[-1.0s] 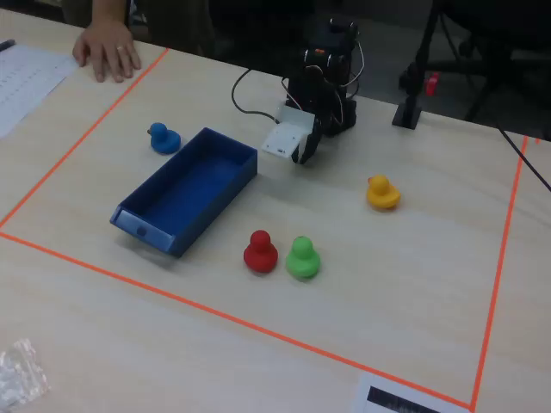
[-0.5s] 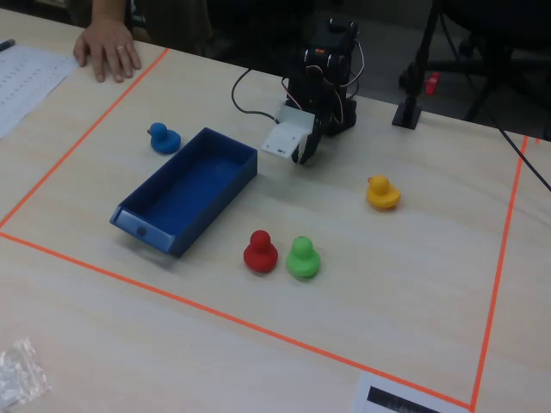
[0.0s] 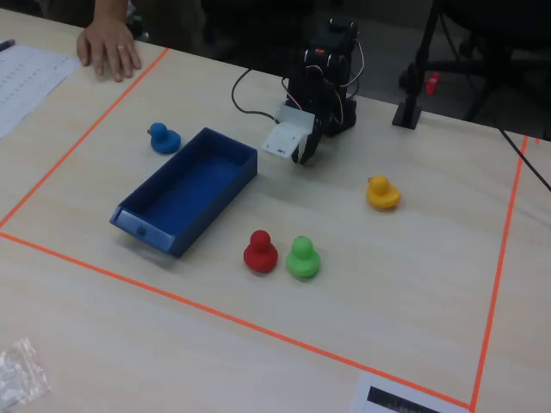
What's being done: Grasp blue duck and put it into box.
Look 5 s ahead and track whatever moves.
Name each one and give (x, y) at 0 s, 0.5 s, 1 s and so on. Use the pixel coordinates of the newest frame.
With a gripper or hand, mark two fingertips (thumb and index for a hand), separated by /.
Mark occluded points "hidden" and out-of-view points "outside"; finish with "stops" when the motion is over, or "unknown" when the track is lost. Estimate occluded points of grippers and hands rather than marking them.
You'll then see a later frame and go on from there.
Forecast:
blue duck: (164, 139) (164, 139) (164, 139) (164, 139) (164, 139) (164, 139) (164, 139) (164, 139) (168, 134) (162, 123) (195, 149)
human hand: (85, 65)/(100, 75) outside outside outside outside outside outside outside outside outside (339, 24)/(350, 28)
gripper: (298, 163)/(299, 163) (298, 163)/(299, 163) (298, 163)/(299, 163) (273, 156)/(281, 161) (164, 82)/(171, 96) (123, 90)/(124, 107) (133, 115)/(134, 132) (143, 123)/(146, 141) (152, 134)/(153, 144) (139, 125)/(138, 128) (189, 165)/(190, 167)

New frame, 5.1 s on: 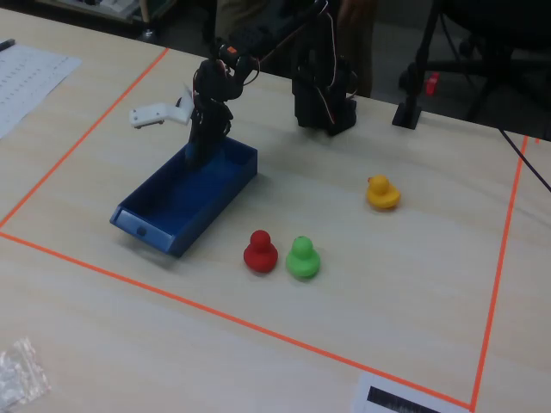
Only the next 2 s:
blue duck: (204, 156) (187, 178) (183, 182) stops
human hand: (339, 24)/(350, 28) outside (214, 19)/(226, 30) (216, 18)/(228, 28) (218, 18)/(230, 27)
gripper: (188, 168)/(189, 171) (203, 152)/(205, 159) (291, 154)/(291, 154) (303, 165)/(303, 165) (303, 165)/(306, 166)

